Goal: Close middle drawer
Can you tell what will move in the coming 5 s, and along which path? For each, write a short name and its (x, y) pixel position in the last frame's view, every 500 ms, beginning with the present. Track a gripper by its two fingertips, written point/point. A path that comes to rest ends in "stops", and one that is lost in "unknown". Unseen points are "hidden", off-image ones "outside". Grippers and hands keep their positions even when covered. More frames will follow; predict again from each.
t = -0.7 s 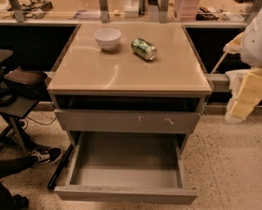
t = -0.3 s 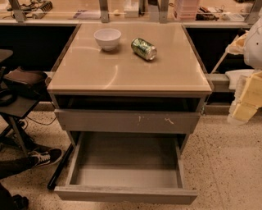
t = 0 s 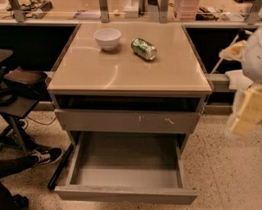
robot gripper: (220, 55)/(229, 134) (201, 90)/(205, 174) (186, 130)/(188, 199) (177, 161)/(178, 208) (176, 171)/(176, 208) (188, 186)/(186, 208) (207, 186)/(203, 208) (206, 190)/(203, 208) outside outside (164, 201)/(160, 208)

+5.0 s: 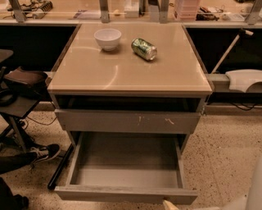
gray wooden drawer: (126, 162) (127, 157) (127, 153) (127, 150) (128, 145) (128, 141) (128, 139) (128, 136) (129, 133) (129, 129) (129, 126)
robot gripper: (164, 201)/(160, 208) (163, 196)/(158, 208) (162, 192)/(157, 208) (159, 185)/(154, 208) (156, 180)/(151, 208) (152, 175)/(147, 208) (149, 171)/(144, 207) (146, 167)/(142, 205) (145, 163)/(140, 201) (142, 159)/(137, 197) (138, 154)/(132, 191)

